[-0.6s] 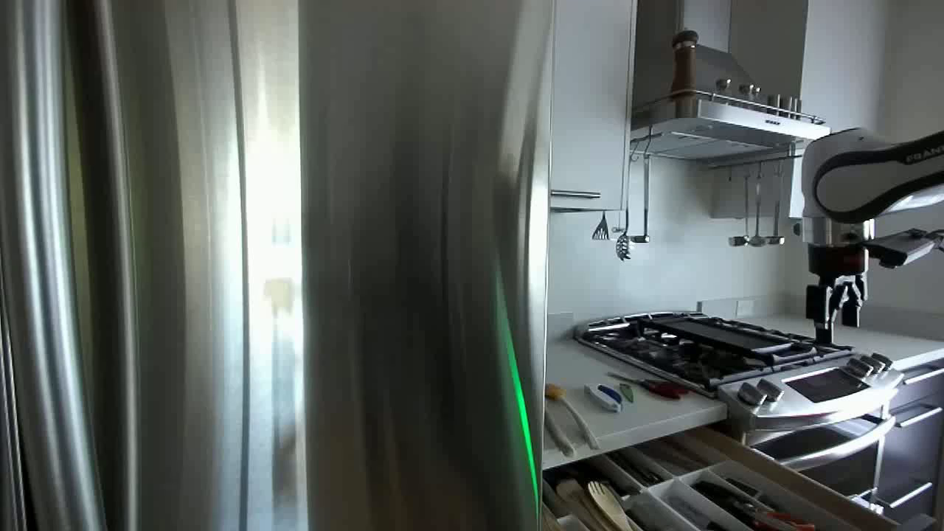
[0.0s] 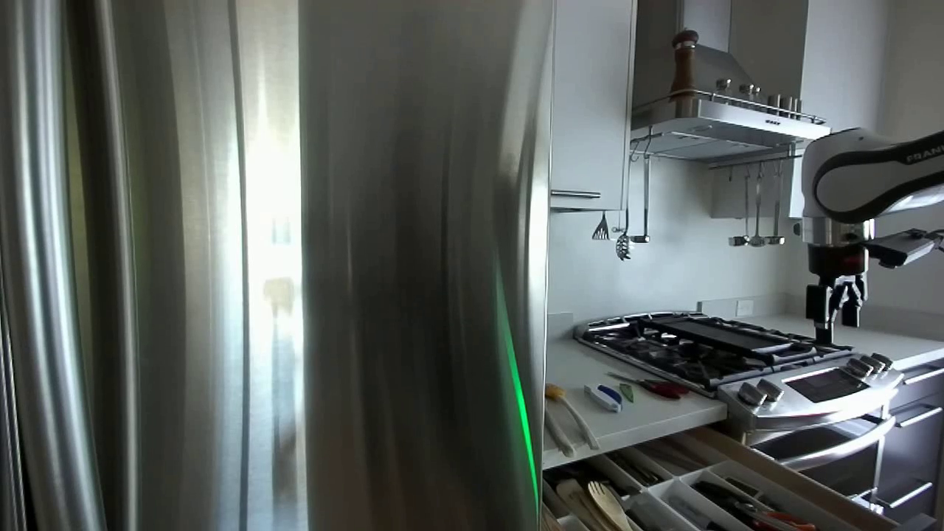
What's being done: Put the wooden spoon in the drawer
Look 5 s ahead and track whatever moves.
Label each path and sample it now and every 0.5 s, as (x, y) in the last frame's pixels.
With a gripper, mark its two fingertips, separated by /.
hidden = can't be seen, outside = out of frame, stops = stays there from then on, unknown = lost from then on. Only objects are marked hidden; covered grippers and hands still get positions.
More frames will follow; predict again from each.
gripper: (848, 326)/(826, 340) (799, 314)/(780, 331) (695, 333)/(668, 344) (614, 358)/(585, 359) (588, 378)/(559, 380) (583, 382)/(553, 383) (568, 404)/(533, 403) (566, 415)/(528, 411) (562, 429)/(530, 427) (554, 431)/(543, 431) (557, 431)/(547, 431)

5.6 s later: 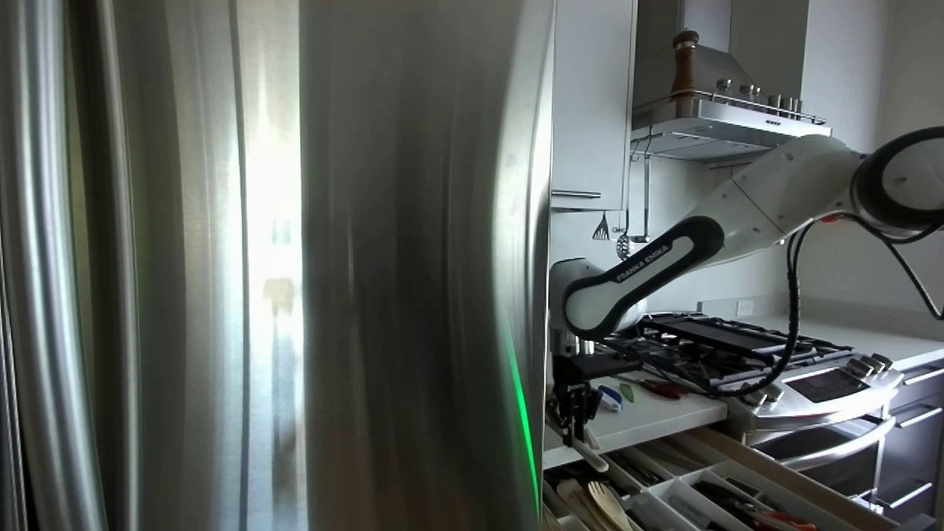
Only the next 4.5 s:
wooden spoon: (561, 432) (580, 477) (583, 503) (586, 517) (588, 522) (588, 525) (584, 527) stops
gripper: (579, 441)/(569, 444) (598, 485)/(589, 489) outside outside outside outside outside outside (664, 500)/(631, 509) (691, 468)/(661, 479)

